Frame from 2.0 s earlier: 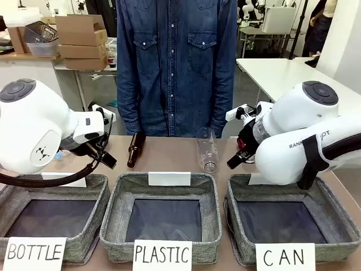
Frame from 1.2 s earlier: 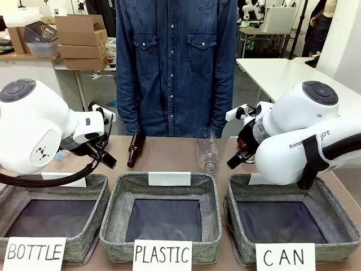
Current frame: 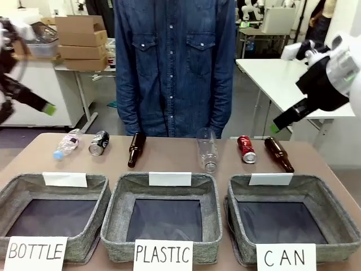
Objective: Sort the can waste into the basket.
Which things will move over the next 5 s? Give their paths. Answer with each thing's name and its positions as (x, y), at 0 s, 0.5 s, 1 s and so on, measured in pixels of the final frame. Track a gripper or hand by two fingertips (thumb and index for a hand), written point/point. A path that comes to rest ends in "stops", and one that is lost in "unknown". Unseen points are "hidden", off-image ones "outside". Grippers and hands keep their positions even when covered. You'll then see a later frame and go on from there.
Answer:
brown glass bottle: (136, 149) (136, 149) (136, 149) (136, 149) hidden hidden (50, 201) (54, 209) (62, 218) (65, 219) (65, 219)
hand on the left: outside outside outside (149, 145)/(129, 147) (155, 41)/(141, 42) (143, 24)/(130, 24) (90, 145)/(59, 145) (73, 185)/(37, 193) (136, 117)/(131, 123) outside outside
robot's left gripper: (51, 112)/(28, 97) (35, 121)/(25, 117) outside outside outside (18, 91)/(20, 112) outside outside outside outside (50, 87)/(39, 100)
robot's right gripper: (295, 116)/(272, 127) (307, 117)/(294, 115) outside outside outside stops

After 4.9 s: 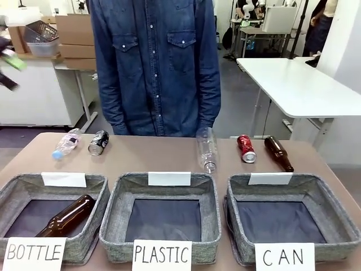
large clear plastic bottle: (207, 150) (207, 150) (207, 150) (170, 52) (154, 6) (117, 169) (145, 209) (156, 214) stops
hand on the right: outside (193, 132)/(199, 138) (191, 137)/(215, 145) (162, 42)/(176, 41) (154, 2)/(163, 0) (146, 154)/(165, 180) (160, 173)/(175, 187) (187, 136)/(193, 142) (197, 139)/(201, 148) (199, 142)/(203, 151) (226, 130)/(232, 137)
robot's left gripper: (26, 73)/(20, 90) (89, 130)/(73, 135) (98, 131)/(81, 136) (118, 137)/(99, 136) (111, 135)/(91, 133) (116, 142)/(97, 142) (114, 140)/(95, 141) (109, 137)/(88, 136) (112, 148)/(92, 147) (110, 149)/(97, 148) (109, 147)/(98, 146)

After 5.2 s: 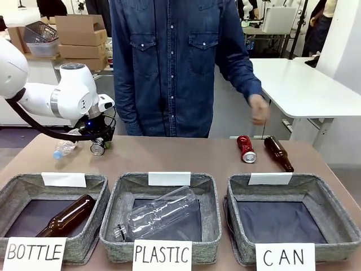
brown glass bottle: (278, 153) (281, 155) hidden hidden hidden (32, 203) (40, 215) (43, 216) stops
black Pepsi can: (100, 143) (87, 139) (33, 130) (50, 125) hidden hidden hidden hidden hidden (81, 185) (207, 189)
hand on the left: outside outside (157, 124)/(153, 131) (147, 0)/(144, 0) (103, 87)/(89, 85) (59, 175)/(34, 169) (60, 179)/(38, 176) outside outside outside outside
hand on the right: (253, 119)/(259, 125) (254, 128)/(272, 127) (180, 0)/(188, 0) (169, 0)/(174, 0) (186, 56)/(190, 58) (202, 113)/(206, 115) (206, 138)/(210, 143) (202, 143)/(205, 151) (200, 143)/(203, 152) stops
robot's left gripper: (107, 146)/(99, 146) (102, 141)/(93, 141) (50, 133)/(43, 134) (63, 129)/(55, 130) outside outside outside outside outside (102, 174)/(102, 179) (244, 206)/(230, 215)

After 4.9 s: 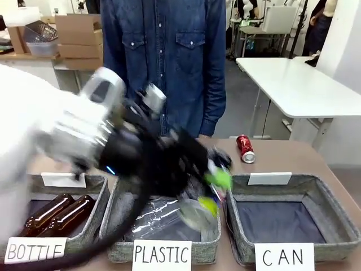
large clear plastic bottle: (159, 215) (159, 215) (159, 215) (159, 215) (159, 215) (159, 215) (159, 215) (159, 215) (159, 215) (159, 215) (166, 217)
small plastic bottle with blue cap: hidden (67, 144) hidden hidden hidden hidden hidden hidden (152, 18) (128, 172) (135, 215)
black Pepsi can: (206, 189) (209, 187) (241, 192) (272, 198) (298, 206) (294, 221) (275, 221) (271, 221) stops
hand on the left: outside outside outside outside (141, 0)/(133, 0) (143, 0)/(134, 0) (144, 0)/(135, 0) (149, 2)/(139, 3) (164, 13)/(148, 15) (142, 160)/(125, 167) (149, 192)/(138, 213)
hand on the right: (199, 145)/(202, 153) (202, 145)/(205, 154) outside outside outside outside outside outside outside (208, 144)/(210, 152) (209, 142)/(212, 150)
robot's left gripper: (231, 187)/(219, 197) (233, 183)/(221, 193) (310, 207)/(290, 210) (313, 219)/(295, 219) (330, 200)/(290, 202) (326, 192)/(288, 194) (312, 170)/(277, 176) (246, 149)/(218, 162) (96, 128)/(82, 155) (8, 84)/(21, 122) (18, 93)/(25, 131)
robot's right gripper: outside outside outside outside outside outside outside outside (360, 151)/outside (308, 144)/(318, 113) (308, 143)/(318, 112)

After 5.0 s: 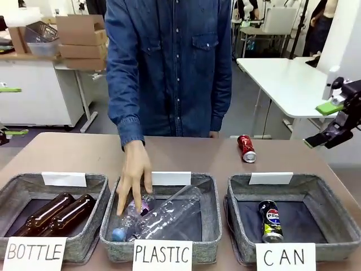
small plastic bottle with blue cap: (135, 215) (141, 213) stops
dented red can: (246, 149) (246, 149) (246, 149) (246, 149) (246, 149) (246, 149) (246, 149) (247, 149) (249, 150) (253, 144) (280, 161)
hand on the left: (149, 192)/(138, 213) (136, 144)/(130, 153) outside outside outside outside outside outside outside outside outside
hand on the right: (209, 142)/(212, 150) (201, 145)/(204, 153) (198, 144)/(201, 152) (198, 145)/(201, 153) outside outside outside outside outside outside outside
robot's right gripper: (308, 143)/(318, 112) (308, 144)/(318, 112) (284, 133)/(271, 113) (283, 131)/(258, 126) (283, 132)/(258, 127) (262, 145)/(240, 142) (257, 150)/(237, 148) (249, 149)/(243, 149) (248, 151)/(245, 150) (254, 149)/(245, 149) (283, 135)/(273, 135)

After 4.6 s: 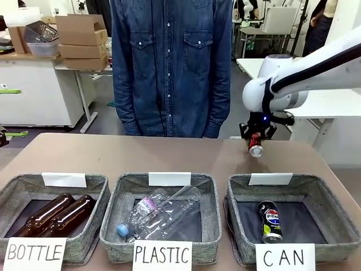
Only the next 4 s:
black Pepsi can: (271, 221) (271, 221) (271, 221) (271, 221) (261, 223) stops
dented red can: (254, 143) (286, 165) (311, 187) (306, 202) (300, 221) stops
robot's right gripper: (257, 143)/(248, 143) (292, 143)/(282, 144) (304, 191)/(299, 196) (309, 185)/(298, 197) (308, 181)/(298, 192) (288, 167)/(283, 168) (269, 129)/(278, 100) (261, 126)/(268, 95) (265, 126)/(273, 95)

